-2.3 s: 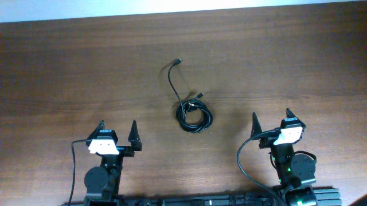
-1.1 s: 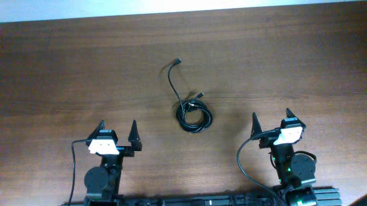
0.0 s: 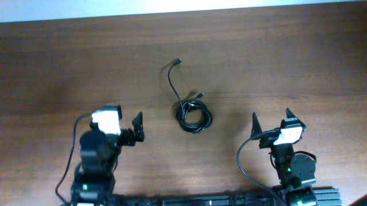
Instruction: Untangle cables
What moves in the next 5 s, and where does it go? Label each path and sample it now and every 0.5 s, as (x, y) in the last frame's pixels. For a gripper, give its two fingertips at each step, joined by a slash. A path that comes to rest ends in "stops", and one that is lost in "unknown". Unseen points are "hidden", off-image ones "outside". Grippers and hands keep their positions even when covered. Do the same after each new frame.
black cable 1: (194, 115) (194, 115) (195, 115) (196, 115) (197, 115) (202, 118) (207, 121) (209, 122) (209, 121) (213, 124) (213, 125)
black cable 2: (194, 116) (194, 116) (195, 116) (196, 116) (196, 116) (201, 118) (206, 121) (207, 122) (208, 122) (212, 125) (212, 126)
black cable 3: (189, 105) (189, 105) (190, 105) (190, 105) (195, 105) (200, 108) (206, 111) (209, 112) (209, 113) (214, 116) (214, 117)
robot's left gripper: (112, 113)/(140, 115) (130, 99)/(157, 103) (178, 110)/(191, 111) (175, 113)/(187, 114) (182, 113)/(183, 113) (189, 114)/(189, 114) (195, 114)/(196, 114) (191, 116)/(191, 116) (194, 115)/(194, 115) (201, 117)/(202, 117) (193, 114)/(194, 114)
robot's right gripper: (255, 113)/(286, 110) (255, 113)/(286, 110) (255, 113)/(286, 110) (255, 113)/(286, 110) (255, 113)/(286, 110) (239, 124)/(263, 121) (217, 121)/(226, 121) (245, 134)/(245, 134) (220, 126)/(229, 126) (223, 126)/(225, 126) (240, 132)/(240, 132)

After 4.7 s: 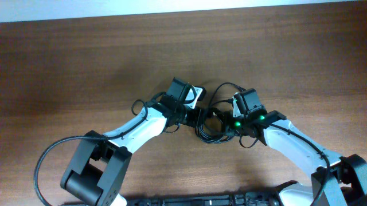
black cable 1: (214, 125) (212, 125) (212, 121) (213, 117) (206, 121) (216, 120) (209, 122) (189, 118) (215, 141) (214, 140) (214, 135)
black cable 2: (213, 126) (210, 125) (211, 120) (212, 116) (205, 121) (214, 118) (206, 121) (187, 116) (211, 143) (210, 141) (210, 137)
black cable 3: (216, 117) (213, 117) (212, 113) (211, 109) (206, 112) (215, 110) (205, 116) (183, 108) (206, 131) (205, 130) (204, 127)
robot's left gripper: (204, 118)/(205, 118) (198, 116)/(198, 116) (197, 108)/(197, 108) (198, 111)/(199, 111) (189, 108)/(190, 108) (203, 110)/(203, 110) (184, 111)/(184, 111) (176, 104)/(177, 104) (209, 127)/(209, 128) (208, 125)/(208, 125) (204, 126)/(205, 128)
robot's right gripper: (224, 126)/(225, 126) (238, 130)/(249, 134) (219, 123)/(230, 125) (221, 128)/(221, 128) (219, 126)/(225, 126) (223, 129)/(223, 129) (260, 136)/(261, 137) (228, 127)/(238, 127) (217, 125)/(226, 122) (218, 127)/(222, 124) (225, 119)/(225, 119)

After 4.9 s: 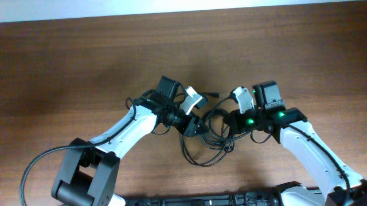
black cable 1: (215, 135) (212, 134) (211, 134) (212, 134) (212, 133) (233, 131) (218, 129) (217, 130) (216, 130) (217, 131) (221, 133)
black cable 2: (210, 137) (207, 137) (206, 137) (206, 136) (206, 135) (228, 132) (214, 130) stops
black cable 3: (205, 128) (202, 127) (202, 127) (202, 127) (202, 126) (217, 124) (208, 123) stops
robot's left gripper: (202, 125)/(208, 130) (204, 125)/(204, 125) (204, 125)/(205, 125) (204, 125)/(205, 126) (203, 124)/(204, 125) (203, 125)/(205, 126) (189, 121)/(201, 120) (200, 124)/(212, 123) (197, 127)/(211, 125) (204, 133)/(215, 131) (201, 124)/(202, 124)
robot's right gripper: (225, 120)/(226, 120) (216, 123)/(224, 120) (223, 119)/(224, 119) (225, 119)/(229, 118) (222, 115)/(227, 114) (259, 127)/(260, 127) (238, 121)/(239, 122) (238, 122)/(239, 122) (239, 123)/(239, 123) (239, 124)/(239, 124) (244, 125)/(255, 129)

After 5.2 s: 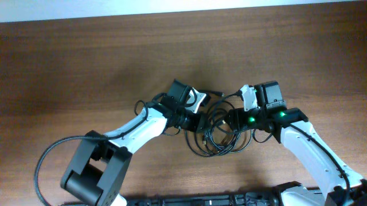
black cable 1: (222, 133) (222, 134) (217, 136) (217, 132) (218, 128) (218, 126) (218, 125) (218, 123) (217, 121) (218, 120) (222, 123)
black cable 2: (216, 132) (216, 134) (213, 135) (212, 131) (211, 126) (211, 123) (211, 123) (209, 119) (205, 111) (202, 106) (202, 106)
black cable 3: (209, 122) (209, 124) (209, 125) (209, 123) (208, 121) (208, 120) (208, 119) (206, 115) (201, 103) (198, 95) (198, 94)
robot's left gripper: (209, 126)/(209, 126) (213, 127)/(213, 127) (217, 132)/(218, 132) (203, 122)/(203, 122) (197, 118)/(197, 118) (198, 119)/(198, 119) (197, 118)/(197, 119) (174, 103)/(174, 103) (187, 89)/(192, 92) (176, 92)/(196, 101) (177, 104)/(196, 109)
robot's right gripper: (226, 118)/(240, 116) (235, 120)/(239, 118) (229, 120)/(235, 117) (258, 124)/(259, 124) (242, 112)/(251, 114) (227, 117)/(235, 115) (231, 119)/(238, 118) (250, 121)/(252, 122) (251, 109)/(270, 112) (240, 113)/(262, 118) (246, 118)/(265, 130)

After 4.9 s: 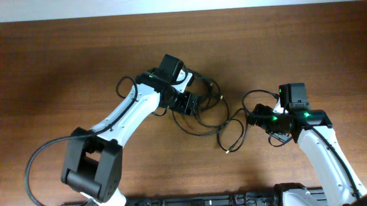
black cable 1: (221, 122) (229, 128) (229, 128) (235, 100) (274, 93) (279, 103) (311, 93) (338, 62) (313, 99) (309, 106) (309, 106)
black cable 2: (202, 106) (202, 106) (202, 106) (204, 99) (210, 100) stops
robot's right gripper: (250, 118)/(270, 129) (243, 120)/(261, 132) (251, 136)/(256, 138) (262, 85)/(262, 85) outside outside outside outside (335, 61)/(360, 77) (261, 103)/(282, 108) (224, 97)/(243, 89)

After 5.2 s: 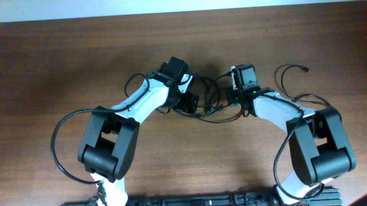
black cable 2: (210, 103) (233, 89) (263, 100) (285, 99) (307, 95) (330, 90) (306, 106) stops
black cable 3: (198, 96) (197, 96) (197, 96) (197, 96) (198, 96) (199, 96) (199, 96) (199, 96) (202, 95) (214, 93) (222, 92)
robot's left gripper: (175, 104)/(196, 109) (175, 104)/(196, 109) (175, 104)/(196, 109) (175, 104)/(196, 109) (175, 104)/(196, 109) (175, 104)/(197, 108) (175, 104)/(197, 108) (175, 104)/(197, 108) (175, 103)/(197, 108) (175, 103)/(198, 108) (159, 107)/(180, 109)
robot's right gripper: (233, 93)/(240, 91) (283, 67)/(283, 67) (358, 94)/(358, 94) (244, 92)/(260, 94) (249, 86)/(249, 86) (366, 59)/(366, 59) (304, 56)/(327, 72) (220, 92)/(240, 91) (212, 99)/(217, 98) (215, 101)/(215, 101) (281, 63)/(281, 63)

